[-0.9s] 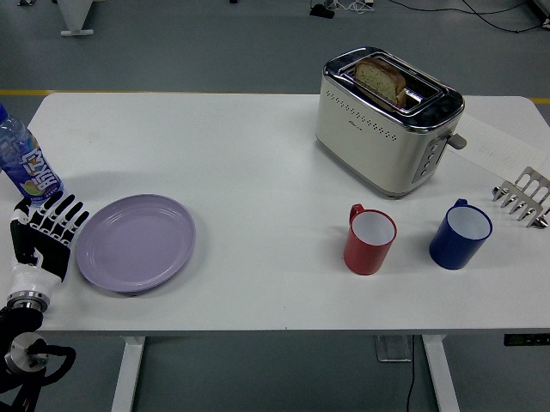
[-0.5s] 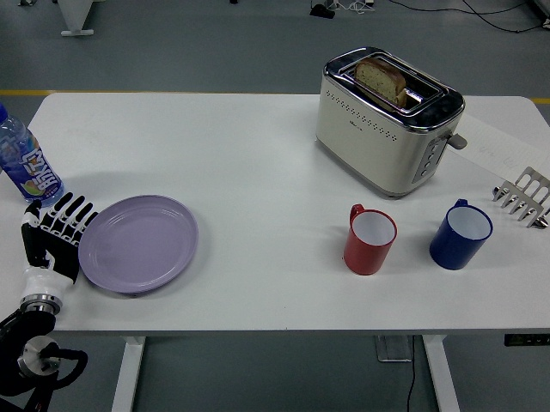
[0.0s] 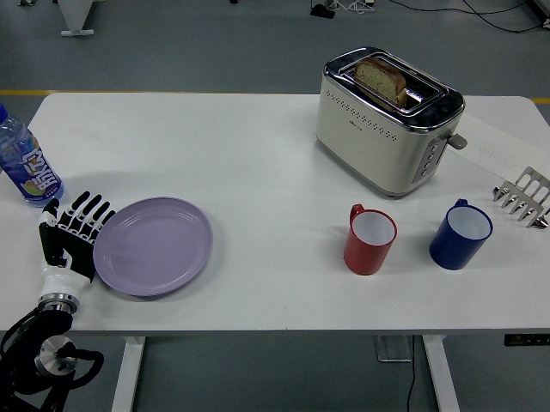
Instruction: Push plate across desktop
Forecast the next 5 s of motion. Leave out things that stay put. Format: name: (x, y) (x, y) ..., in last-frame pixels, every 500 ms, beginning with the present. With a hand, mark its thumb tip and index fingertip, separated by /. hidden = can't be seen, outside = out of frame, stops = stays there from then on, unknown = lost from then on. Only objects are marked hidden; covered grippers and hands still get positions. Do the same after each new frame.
purple plate: (153, 246) (169, 247) (189, 251) (213, 257) (234, 262) (250, 263) (262, 268) (269, 270) (275, 272) stops
black and white robot hand: (55, 202)/(87, 194) (74, 198)/(105, 191) (96, 197)/(127, 191) (125, 197)/(155, 194) (150, 197)/(180, 195) (168, 193)/(199, 193) (184, 195)/(213, 196) (190, 190)/(220, 192) (198, 194)/(228, 196) (192, 192)/(222, 192) (148, 171)/(180, 169)

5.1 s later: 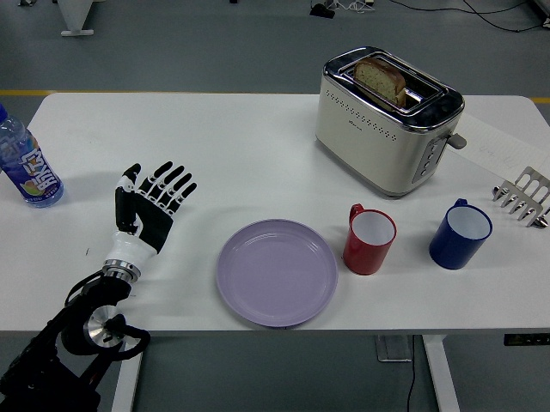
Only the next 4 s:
black and white robot hand: (137, 167)/(170, 164) (33, 167)/(68, 161) (0, 173)/(3, 170) (0, 183)/(10, 183) (0, 184)/(20, 186) (0, 186)/(27, 189) (0, 188)/(27, 191) (0, 187)/(24, 189) (0, 185)/(22, 187)

